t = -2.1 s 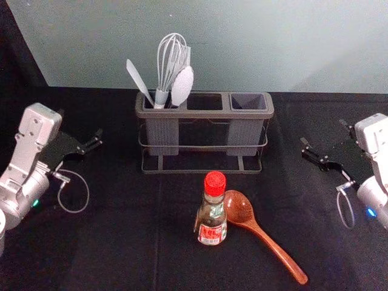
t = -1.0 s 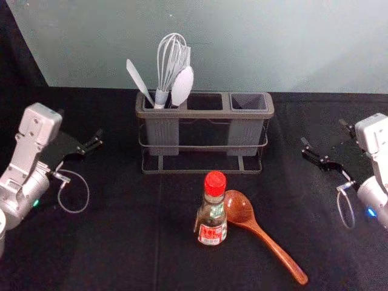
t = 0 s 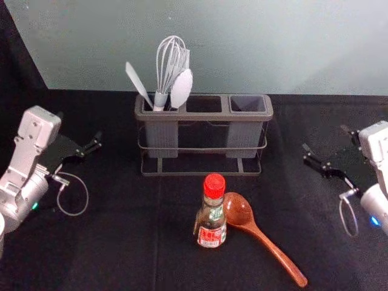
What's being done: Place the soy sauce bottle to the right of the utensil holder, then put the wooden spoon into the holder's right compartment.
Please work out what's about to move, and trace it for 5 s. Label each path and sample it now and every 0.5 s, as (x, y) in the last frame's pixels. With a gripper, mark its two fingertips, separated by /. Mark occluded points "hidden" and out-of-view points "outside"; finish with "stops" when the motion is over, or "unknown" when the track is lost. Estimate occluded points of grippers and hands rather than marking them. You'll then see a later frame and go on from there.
red-capped soy sauce bottle: (211, 212) (211, 212) (211, 212) (211, 212) (211, 212) (211, 212) (211, 212) (211, 212) (211, 213) (226, 198) (262, 186)
right gripper: (304, 145)/(343, 127) (297, 162)/(336, 142) (279, 182)/(319, 160) (246, 201)/(283, 173) (216, 205)/(253, 176) (203, 197)/(239, 169) (189, 190)/(225, 162) (193, 188)/(218, 169) (199, 187)/(216, 174) (216, 170)/(236, 157) (256, 157)/(275, 146)

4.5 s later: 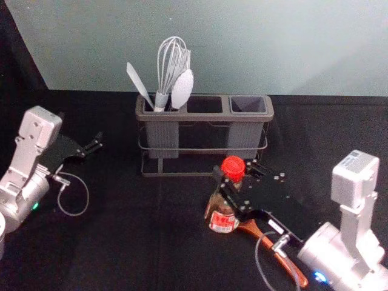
red-capped soy sauce bottle: (226, 198) (262, 186) (298, 174) (304, 161) (301, 153) (295, 143) (290, 136) (288, 134) (284, 133) (282, 134) (281, 133)
right gripper: (216, 170)/(236, 157) (256, 157)/(275, 146) (295, 145)/(314, 135) (302, 132)/(320, 123) (298, 123)/(316, 116) (293, 114)/(310, 106) (288, 107)/(305, 100) (285, 105)/(302, 97) (281, 103)/(298, 96) (280, 102)/(299, 95) (281, 98)/(310, 87)

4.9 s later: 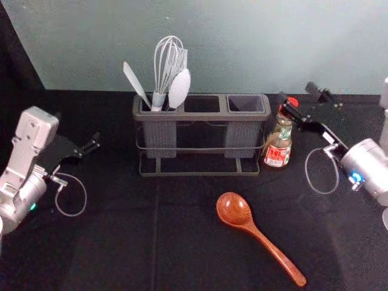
right gripper: (282, 96)/(310, 87) (277, 103)/(310, 89) (271, 110)/(309, 92) (251, 136)/(289, 113) (232, 161)/(270, 141) (224, 174)/(260, 154) (223, 174)/(260, 154) (221, 178)/(258, 157) (217, 193)/(253, 173) (215, 207)/(250, 186) (217, 217)/(250, 195)

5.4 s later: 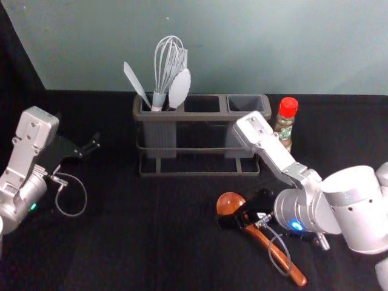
wooden spoon: (256, 231) (256, 231) (256, 231) (256, 231) (257, 230) (263, 225) (277, 200) (289, 176) (294, 167) (295, 156) (292, 143)
right gripper: (217, 219)/(250, 196) (216, 219)/(249, 197) (215, 220)/(248, 198) (216, 221)/(247, 200) (218, 219)/(247, 199) (226, 215)/(256, 192) (246, 189)/(279, 167) (259, 159)/(298, 139) (264, 150)/(305, 129) (266, 140)/(308, 118) (264, 128)/(306, 105)

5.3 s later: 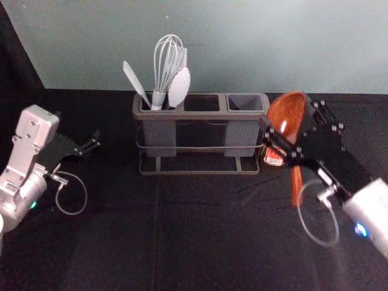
wooden spoon: (290, 135) (268, 77) (253, 32) (250, 47) (246, 62) (245, 81) (245, 90) (241, 93) (237, 95) stops
right gripper: (263, 121)/(305, 98) (242, 65)/(284, 42) (230, 16)/(270, 0) (228, 28)/(266, 13) (226, 41)/(263, 26) (227, 60)/(262, 45) (227, 69)/(261, 55) (235, 61)/(271, 45) (245, 48)/(284, 30) (278, 32)/(320, 14) (329, 39)/(372, 23)

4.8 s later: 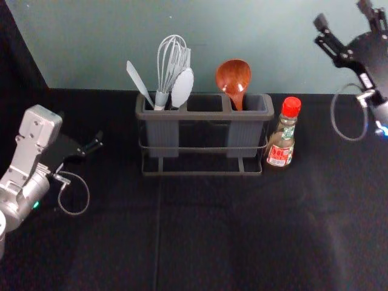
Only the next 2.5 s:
right gripper: (319, 21)/(363, 3) (343, 65)/(386, 53) (332, 86)/(374, 73) (322, 106)/(363, 93) (317, 115)/(357, 102) (316, 116)/(355, 102)

